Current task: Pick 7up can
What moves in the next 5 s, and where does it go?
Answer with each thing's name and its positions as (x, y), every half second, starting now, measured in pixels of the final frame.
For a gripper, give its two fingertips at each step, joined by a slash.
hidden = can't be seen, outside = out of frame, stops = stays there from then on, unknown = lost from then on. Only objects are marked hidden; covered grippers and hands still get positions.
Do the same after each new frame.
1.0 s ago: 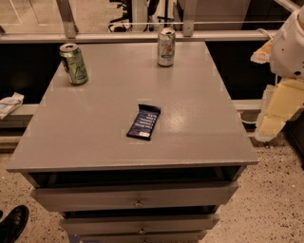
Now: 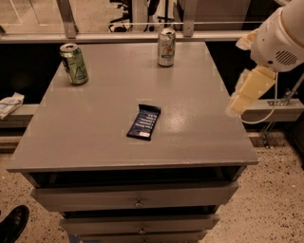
robot gripper: (231, 113)/(238, 44) (209, 97)/(227, 34) (195, 86)/(219, 26) (187, 85)/(213, 27) (169, 81)/(198, 31) (153, 69)/(180, 33) (145, 64)/(170, 34) (150, 60)/(171, 33) (151, 55)/(170, 32) (150, 54)/(166, 33) (151, 52)/(164, 34)

